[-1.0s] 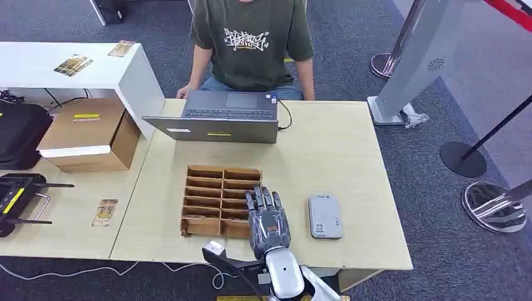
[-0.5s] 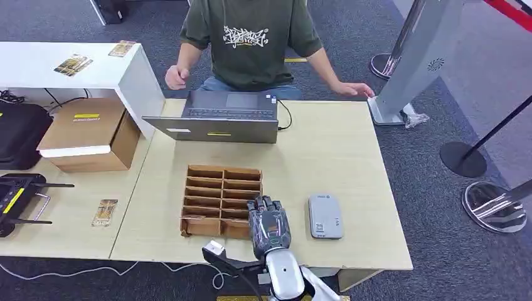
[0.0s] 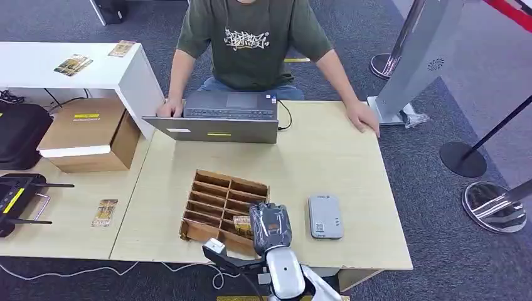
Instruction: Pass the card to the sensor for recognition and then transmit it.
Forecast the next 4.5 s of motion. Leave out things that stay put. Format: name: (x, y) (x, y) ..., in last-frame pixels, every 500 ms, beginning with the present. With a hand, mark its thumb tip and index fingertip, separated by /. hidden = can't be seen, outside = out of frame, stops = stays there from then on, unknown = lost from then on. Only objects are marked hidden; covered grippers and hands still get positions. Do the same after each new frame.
gold printed card: (244, 226) (248, 224) (271, 211) (304, 192) (318, 176) (316, 141) (304, 104) (303, 85) (301, 76) (261, 50)
robot hand: (253, 223)/(253, 214) (257, 219)/(258, 209) (277, 205)/(276, 195) (305, 188)/(303, 178) (320, 172)/(319, 163) (321, 135)/(318, 126) (311, 98)/(307, 89) (313, 80)/(309, 72) (322, 78)/(321, 65) (333, 82)/(346, 40)
human hand on the left: (178, 113)/(169, 118) (178, 113)/(169, 118) (178, 113)/(169, 118) (179, 110)/(172, 117) (194, 97)/(191, 107) (259, 82)/(251, 95) (290, 94)/(279, 111) (295, 90)/(289, 101) (291, 79)/(286, 88) (251, 51)/(252, 58)

